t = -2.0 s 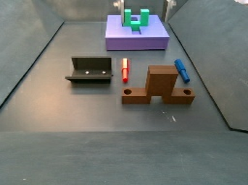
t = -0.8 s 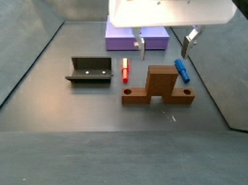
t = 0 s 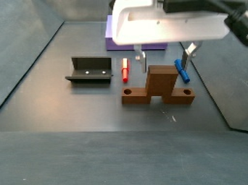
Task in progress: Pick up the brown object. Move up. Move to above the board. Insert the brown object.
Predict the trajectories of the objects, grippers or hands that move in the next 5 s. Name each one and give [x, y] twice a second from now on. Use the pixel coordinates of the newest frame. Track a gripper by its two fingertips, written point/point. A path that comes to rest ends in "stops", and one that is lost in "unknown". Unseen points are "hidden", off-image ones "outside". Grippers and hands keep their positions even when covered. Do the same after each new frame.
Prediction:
brown T-shaped block with two holes: [159, 86] [159, 86] [159, 86] [160, 85] [161, 84] [161, 83] [161, 82] [168, 52] [174, 20] [174, 1] hidden
gripper: [144, 70]/[181, 69] [144, 83]/[178, 81] [143, 85]/[177, 83] [149, 81]/[171, 81] [152, 80]/[167, 80] [152, 78]/[167, 78] [152, 77]/[168, 77] [155, 60]/[172, 60] outside outside outside

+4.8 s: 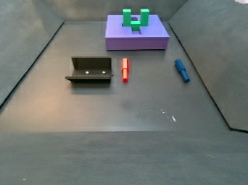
brown T-shaped block with two holes: hidden hidden hidden hidden hidden hidden hidden hidden [142, 0] [139, 2] [136, 4]

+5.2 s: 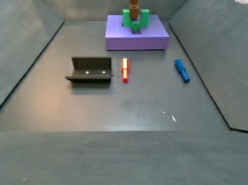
brown T-shaped block with two holes: [134, 5] [134, 5] [139, 4] [136, 4] [135, 7] [135, 10] [136, 13] [136, 15] [136, 17] [136, 19] [136, 21]
gripper: outside outside outside outside outside outside outside/[135, 2] [135, 3]/[135, 6] [135, 6]/[135, 9] [135, 6]/[135, 9] [134, 8]/[134, 11]

